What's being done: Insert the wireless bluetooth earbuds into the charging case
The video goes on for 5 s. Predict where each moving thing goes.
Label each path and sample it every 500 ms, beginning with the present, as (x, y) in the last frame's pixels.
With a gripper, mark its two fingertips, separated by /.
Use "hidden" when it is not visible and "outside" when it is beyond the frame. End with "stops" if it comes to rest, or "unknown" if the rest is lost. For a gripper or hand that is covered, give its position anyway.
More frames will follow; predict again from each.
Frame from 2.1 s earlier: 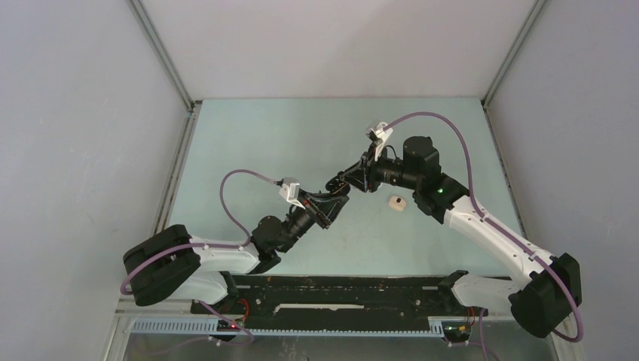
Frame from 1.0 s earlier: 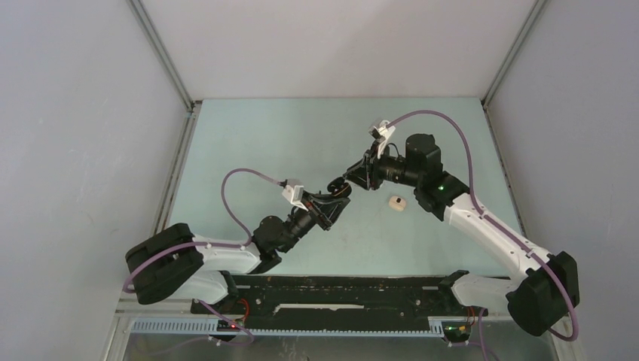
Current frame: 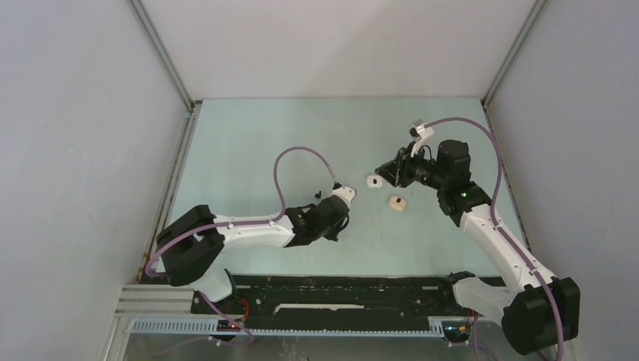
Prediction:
robot's left gripper: (335, 225)/(338, 227) (330, 228)/(333, 231) (319, 233)/(322, 235) (316, 234)/(319, 236) (313, 236)/(315, 239) (314, 241)/(316, 243) (314, 240)/(317, 243) (315, 240)/(317, 242) (315, 240)/(317, 243) (316, 240)/(319, 242) (324, 239)/(325, 242)
robot's right gripper: (376, 169)/(381, 166) (375, 172)/(380, 169) (367, 186)/(369, 183) (349, 213)/(350, 206) (350, 217)/(349, 207) (350, 218)/(349, 209) (348, 219)/(346, 211) (349, 217)/(348, 212) (347, 200)/(348, 197) (343, 204)/(343, 203) (339, 205)/(339, 205)

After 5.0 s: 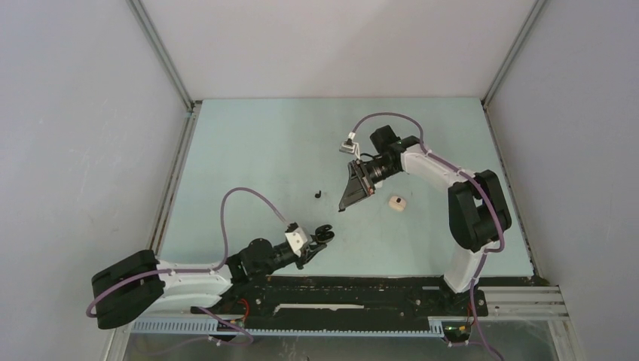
black charging case: (323, 232) (329, 235) (329, 234) (325, 231) (318, 221) stops
black earbud: (340, 209) (337, 231) (337, 234) (341, 236) (360, 231) (361, 218) (365, 220) stops
robot's left gripper: (324, 239)/(326, 243) (330, 242)/(332, 245) (331, 241)/(332, 245) (326, 237)/(328, 240) (318, 227)/(320, 230) stops
robot's right gripper: (339, 206)/(339, 206) (335, 230)/(335, 229) (335, 236)/(334, 235) (338, 234)/(338, 233) (358, 235)/(358, 235) (358, 216)/(360, 215) (362, 207)/(365, 204) (373, 208)/(375, 204) (370, 213)/(372, 209) (368, 225)/(370, 222) (366, 223)/(368, 218)

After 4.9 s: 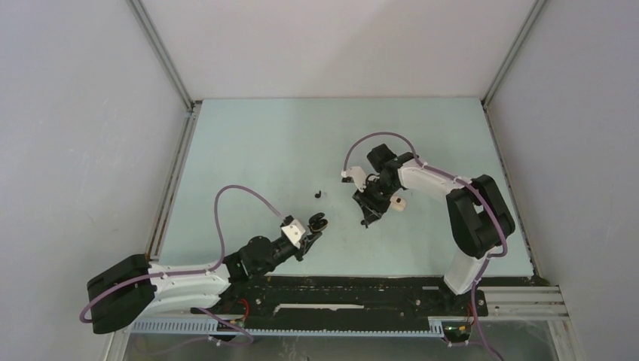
black charging case: (318, 221) (318, 221) (318, 221) (318, 221) (318, 222) (318, 223) (334, 212) (341, 209) stops
black earbud: (364, 223) (365, 224) (365, 225) (364, 225) (364, 226) (364, 216) (356, 206) (353, 204) (351, 205) (350, 205) hidden
robot's left gripper: (318, 227)/(321, 230) (318, 227)/(320, 230) (318, 227)/(320, 230) (318, 228)/(320, 231) (318, 228)/(320, 231) (318, 230)/(321, 233) (337, 217)/(339, 219) (346, 217)/(348, 220) stops
robot's right gripper: (366, 222)/(369, 218) (362, 224)/(365, 219) (362, 224)/(365, 220) (361, 224)/(363, 220) (360, 225)/(362, 221) (360, 210)/(361, 209) (354, 199)/(354, 198) (351, 203)/(351, 201) (348, 203)/(349, 202) stops

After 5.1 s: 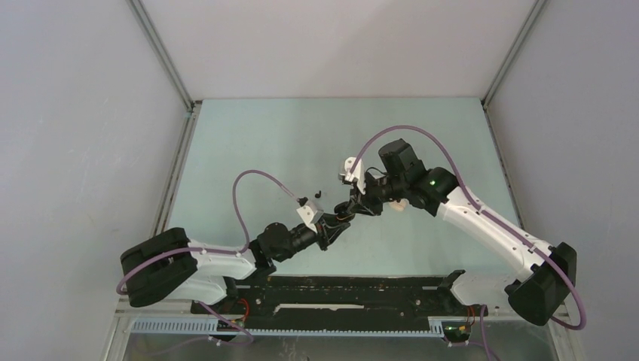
black charging case: (344, 210) (342, 218) (340, 222) (340, 223) (341, 219) (325, 212) (296, 203) (287, 201) stops
robot's left gripper: (347, 219)/(349, 222) (349, 223)/(351, 226) (351, 227)/(352, 230) (350, 228)/(352, 231) (347, 226)/(350, 229) (330, 214)/(333, 216) (298, 209)/(301, 210) (291, 208)/(294, 209) stops
robot's right gripper: (347, 211)/(347, 207) (344, 224)/(344, 216) (343, 226)/(343, 218) (342, 228)/(342, 225) (353, 212)/(353, 210) (364, 230)/(364, 225) (352, 266)/(350, 262) (352, 280)/(344, 274) (353, 283)/(344, 280) (352, 281)/(349, 280) (352, 264)/(350, 262)

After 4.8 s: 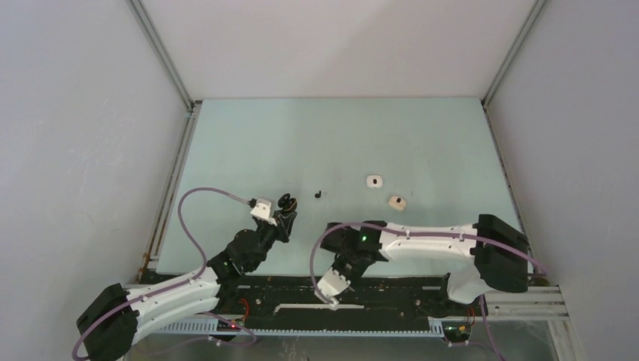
black earbud: hidden (350, 241) (350, 241) (350, 242) hidden (354, 241) hidden hidden hidden (358, 232) (357, 229)
robot's right gripper: (349, 271)/(347, 269) (358, 250)/(356, 246) (361, 230)/(361, 223) (350, 239)/(350, 234) (348, 242)/(348, 234) (356, 239)/(356, 229) (358, 247)/(357, 237) (358, 248)/(358, 238) (358, 245)/(358, 241) (363, 222)/(366, 206) (370, 205)/(381, 181)

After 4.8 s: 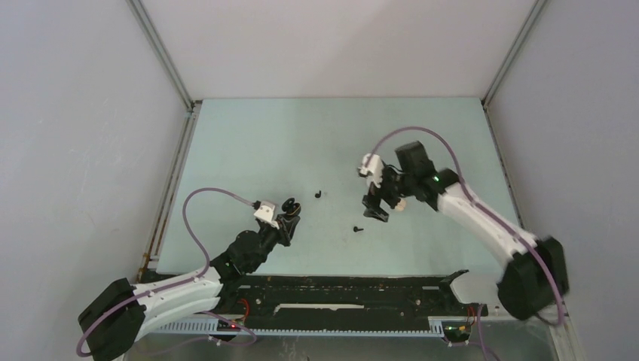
black earbud: (357, 229) (357, 229) (357, 229) (357, 229) hidden (354, 233) (364, 238) (393, 244) stops
robot's right gripper: (365, 213)/(372, 187) (363, 210)/(365, 203) (361, 222)/(361, 214) (359, 231)/(358, 222) (356, 235)/(355, 227) (357, 233)/(356, 226) (363, 235)/(363, 231) (397, 243)/(396, 239) (394, 223)/(394, 215) (397, 232)/(396, 225) (393, 240)/(391, 232)

